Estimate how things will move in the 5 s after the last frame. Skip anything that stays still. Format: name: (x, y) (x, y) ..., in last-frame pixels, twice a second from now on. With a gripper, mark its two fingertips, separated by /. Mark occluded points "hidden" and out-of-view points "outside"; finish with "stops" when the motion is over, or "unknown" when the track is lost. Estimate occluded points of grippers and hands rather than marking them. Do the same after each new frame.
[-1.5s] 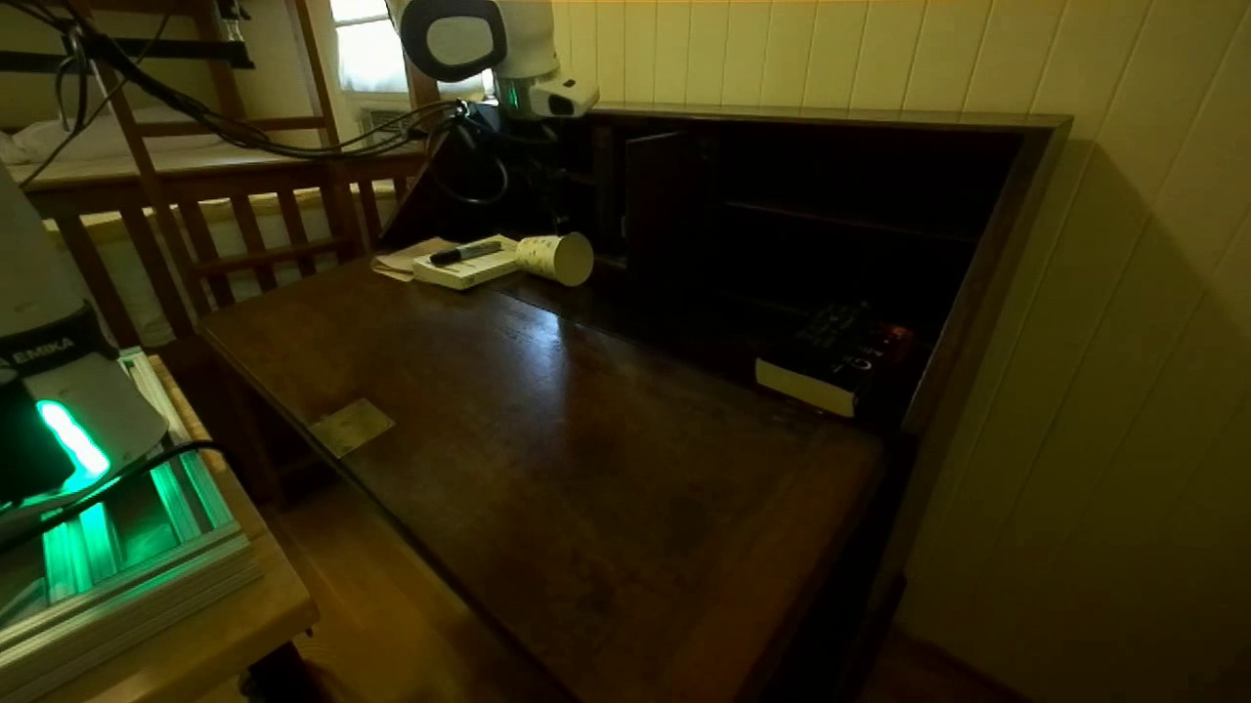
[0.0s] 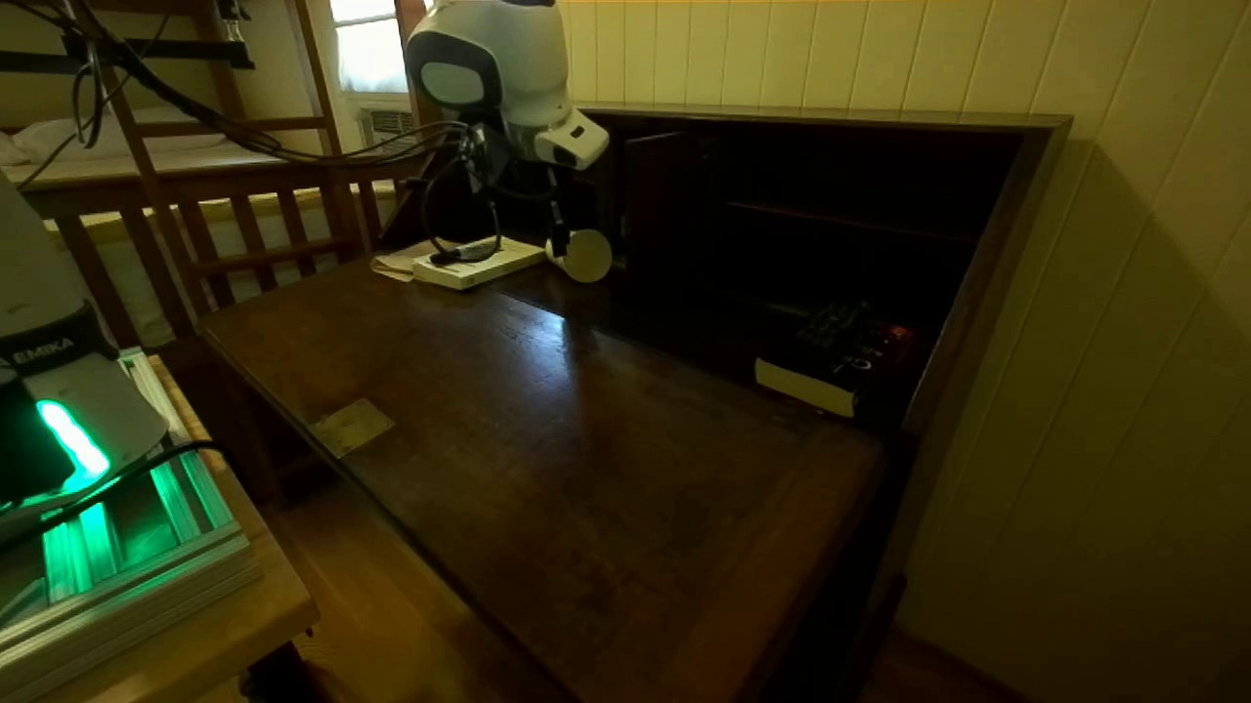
speckled paper cup: (579, 254) (578, 254) (577, 254) (577, 252) (582, 233) (574, 224) (551, 226) (533, 221) (530, 218) (520, 225) (504, 237)
gripper: (560, 255)/(554, 237) (573, 249)/(558, 216) (575, 243)/(564, 208) (582, 247)/(578, 226) (584, 218)/(583, 216) (571, 205)/(570, 203) (541, 212)/(538, 211) (518, 205)/(515, 205) (518, 203)/(516, 203) (515, 210)/(513, 209) (506, 221)/(501, 220)

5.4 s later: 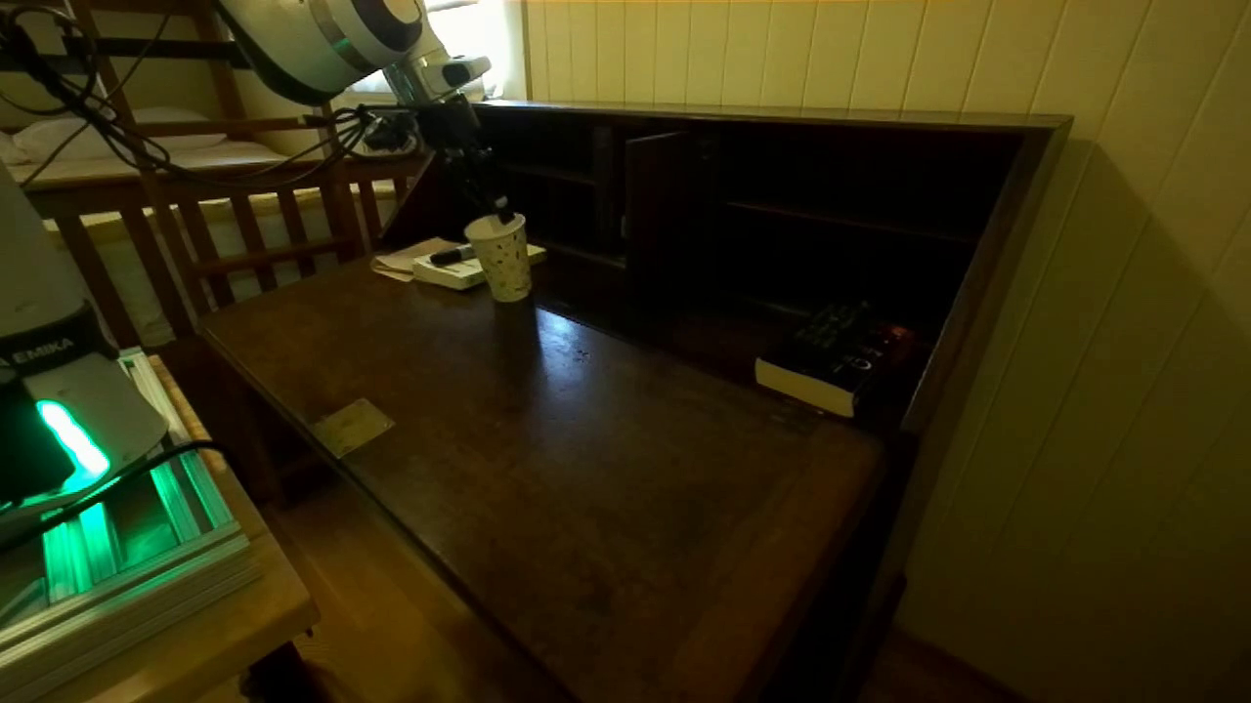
gripper: (509, 220)/(496, 218) (510, 217)/(490, 214) (515, 211)/(497, 207) (539, 182)/(523, 176) (585, 140)/(569, 137) (630, 115)/(607, 114) (640, 143)/(615, 133) (609, 139)/(585, 121) (610, 139)/(582, 120) (613, 160)/(585, 139) (599, 139)/(567, 117)

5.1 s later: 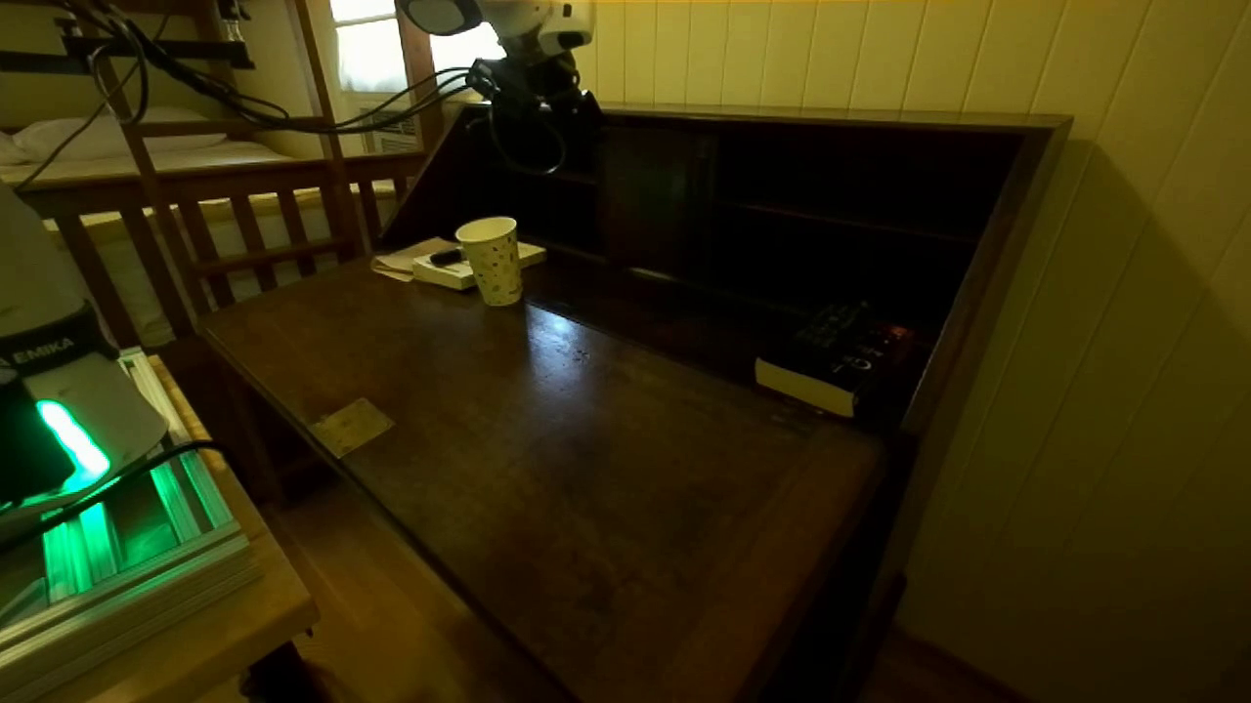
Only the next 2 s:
gripper: (597, 141)/(565, 119) (592, 143)/(562, 118) (565, 139)/(539, 111) (546, 144)/(524, 123) (518, 106)/(497, 92)

